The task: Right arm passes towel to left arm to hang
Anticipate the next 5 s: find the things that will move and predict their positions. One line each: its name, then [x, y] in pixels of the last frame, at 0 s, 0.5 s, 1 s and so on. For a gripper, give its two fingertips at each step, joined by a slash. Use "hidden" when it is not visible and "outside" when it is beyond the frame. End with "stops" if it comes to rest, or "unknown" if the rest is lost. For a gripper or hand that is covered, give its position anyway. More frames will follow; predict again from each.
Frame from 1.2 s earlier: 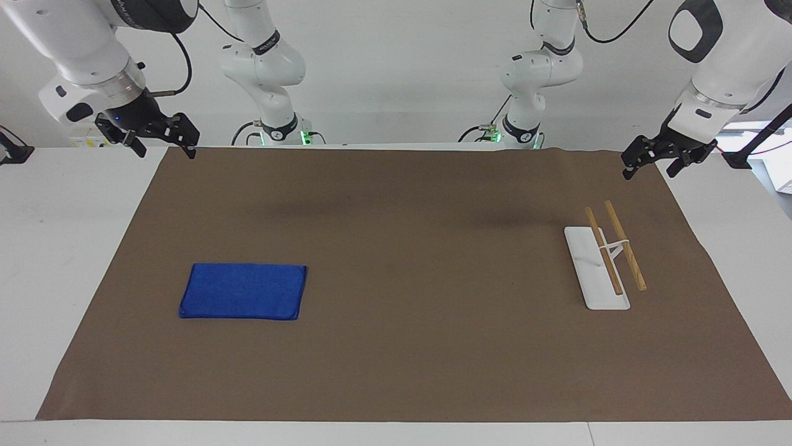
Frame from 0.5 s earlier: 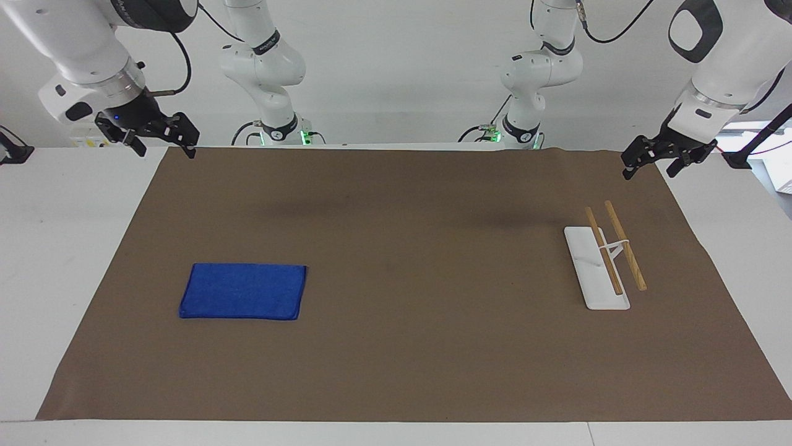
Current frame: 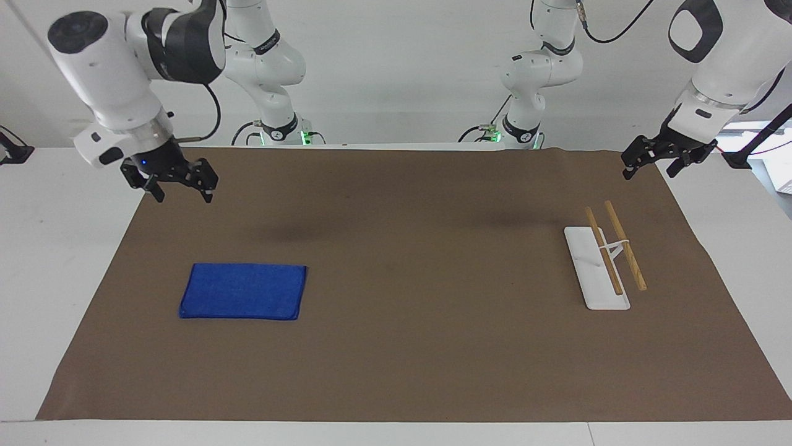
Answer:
blue towel: [244, 291] [244, 291] [244, 291] [243, 291] [243, 291] [299, 287] [400, 254] [450, 239] [464, 233] [472, 231] [473, 230]
robot's left gripper: [629, 176]/[669, 174] [629, 176]/[669, 174] [629, 176]/[669, 174] [629, 176]/[669, 174] [629, 176]/[669, 174] [629, 176]/[669, 174] [619, 176]/[660, 174] [554, 192]/[585, 179] [529, 221]/[536, 196] [504, 237]/[508, 211] [503, 237]/[505, 220]
robot's right gripper: [164, 201]/[209, 202] [208, 274]/[246, 275] [231, 290]/[264, 289] [235, 287]/[264, 285] [248, 286]/[251, 285] [301, 269]/[303, 269] [398, 242]/[399, 243] [454, 229]/[455, 230] [466, 223]/[467, 224] [474, 222]/[475, 223] [474, 222]/[475, 223]

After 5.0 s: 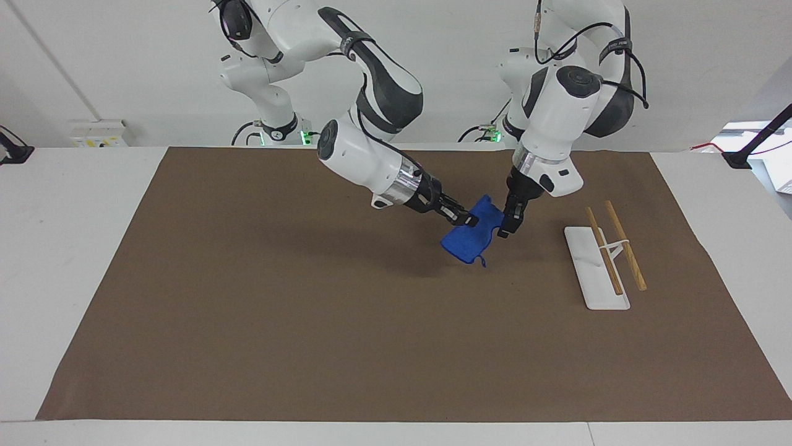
blue towel: [473, 230] [473, 231] [479, 244] [501, 245] [565, 239] [625, 256] [627, 257] [611, 266] stops
robot's left gripper: [503, 237]/[505, 220] [503, 230]/[503, 230] [504, 231]/[504, 230] [525, 221]/[525, 221] [587, 219]/[587, 219] [681, 230]/[681, 230] [682, 227]/[682, 227] [674, 240]/[672, 226] [679, 201]/[692, 181] [646, 175]/[681, 164] [626, 193]/[664, 186]
robot's right gripper: [474, 222]/[475, 223] [474, 222]/[475, 223] [461, 223]/[472, 231] [328, 239]/[361, 245] [196, 210]/[241, 212] [137, 148]/[188, 154] [148, 142]/[198, 146] stops

